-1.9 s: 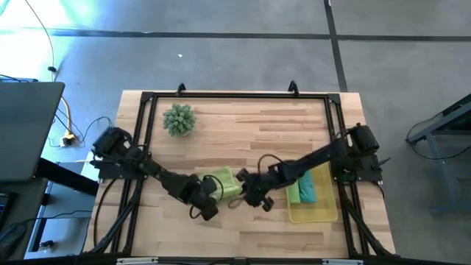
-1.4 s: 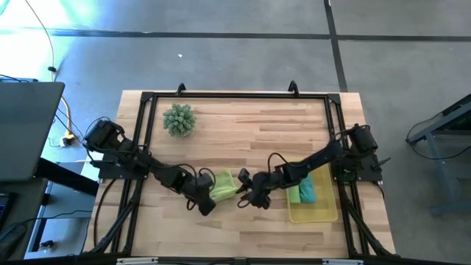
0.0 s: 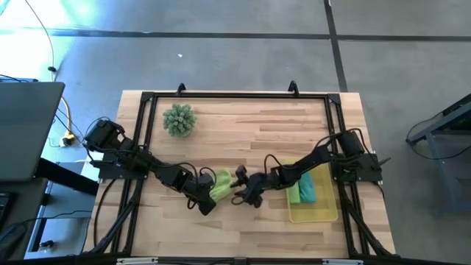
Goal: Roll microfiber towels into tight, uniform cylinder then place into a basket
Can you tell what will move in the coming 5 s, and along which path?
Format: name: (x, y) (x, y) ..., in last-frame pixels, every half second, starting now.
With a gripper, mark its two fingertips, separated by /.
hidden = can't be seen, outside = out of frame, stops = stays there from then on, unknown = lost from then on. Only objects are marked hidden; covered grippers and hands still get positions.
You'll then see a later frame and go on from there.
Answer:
robot's left gripper: (209, 203)/(209, 203) (208, 203)/(209, 204) (204, 201)/(206, 205) (209, 195)/(209, 201) (207, 193)/(208, 198) (207, 198)/(208, 203) (210, 201)/(211, 206) (209, 201)/(211, 206) (210, 199)/(210, 205) (216, 191)/(217, 197) (215, 191)/(216, 196)
robot's right gripper: (234, 193)/(230, 187) (232, 191)/(229, 184) (233, 187)/(233, 187) (234, 190)/(233, 189) (233, 188)/(233, 187) (241, 192)/(237, 186) (236, 193)/(232, 187) (237, 192)/(234, 186) (237, 188)/(237, 188) (240, 188)/(240, 188) (241, 189)/(241, 185)

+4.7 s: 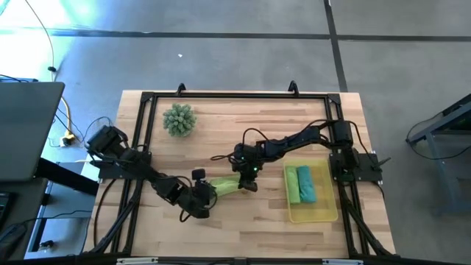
robot's right gripper: (240, 188)/(240, 188) (249, 188)/(246, 183) (240, 193)/(237, 187) (243, 183)/(240, 177) (242, 192)/(239, 185) (242, 186)/(241, 179) (244, 185)/(244, 184) (243, 186)/(243, 186) (245, 185)/(245, 183) (246, 190)/(243, 184) (243, 188)/(241, 182)

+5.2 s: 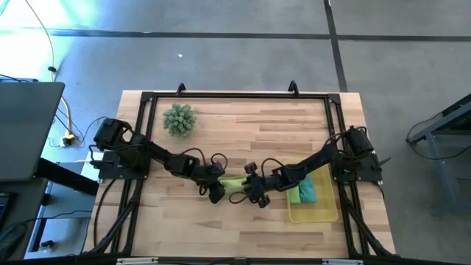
light green microfiber towel: (233, 184) (232, 183) (234, 181) (237, 179) (239, 178) (241, 179) (242, 178) (243, 175) (263, 164) (294, 162) (303, 175)
robot's left gripper: (222, 189)/(224, 191) (223, 187)/(224, 190) (228, 179)/(228, 184) (229, 177)/(231, 183) (229, 181)/(231, 183) (230, 179)/(232, 180) (232, 178)/(233, 180) (223, 180)/(224, 182) (219, 181)/(220, 184) (220, 162)/(222, 165) (220, 159)/(222, 161)
robot's right gripper: (244, 189)/(242, 184) (243, 188)/(243, 188) (243, 182)/(243, 182) (244, 185)/(244, 183) (245, 190)/(242, 184) (241, 187)/(240, 179) (244, 183)/(244, 176) (246, 177)/(246, 177) (263, 165)/(264, 165) (297, 164)/(298, 164) (312, 179)/(312, 179)

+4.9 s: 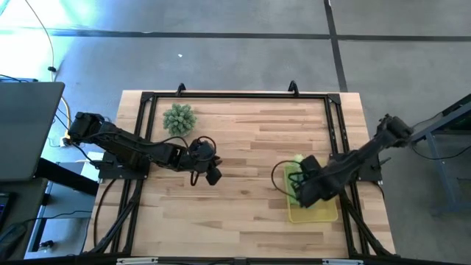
light green microfiber towel: (303, 173) (302, 184) stops
robot's left gripper: (220, 159)/(222, 161) (220, 160)/(222, 163) (221, 164)/(222, 167) (221, 166)/(222, 169) (217, 166)/(217, 169) (197, 152)/(197, 156) (196, 149)/(197, 153) (201, 150)/(202, 154) (213, 151)/(214, 155) (213, 147)/(214, 150) (195, 143)/(196, 145)
robot's right gripper: (309, 174)/(309, 174) (305, 185)/(306, 185) (299, 190)/(300, 190) (301, 199)/(309, 194) (292, 193)/(297, 183) (294, 172)/(299, 163) (293, 164)/(294, 156) (297, 157)/(296, 148) (297, 142)/(299, 134) (300, 130)/(305, 124) (300, 130)/(305, 124)

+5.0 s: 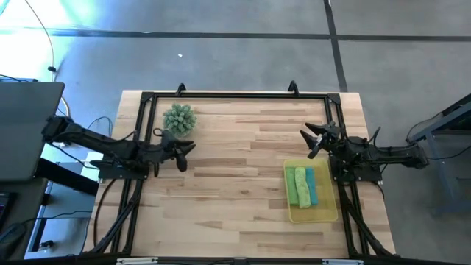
robot's left gripper: (195, 143)/(196, 145) (190, 141)/(191, 144) (176, 126)/(178, 127) (174, 124)/(176, 125) (171, 120)/(173, 121) (165, 113)/(167, 113) (159, 108)/(161, 108) stops
robot's right gripper: (300, 130)/(305, 124) (300, 131)/(304, 124) (300, 131)/(304, 124) (300, 131)/(304, 124) (301, 129)/(305, 123) (312, 112)/(319, 109) (327, 102)/(336, 101) stops

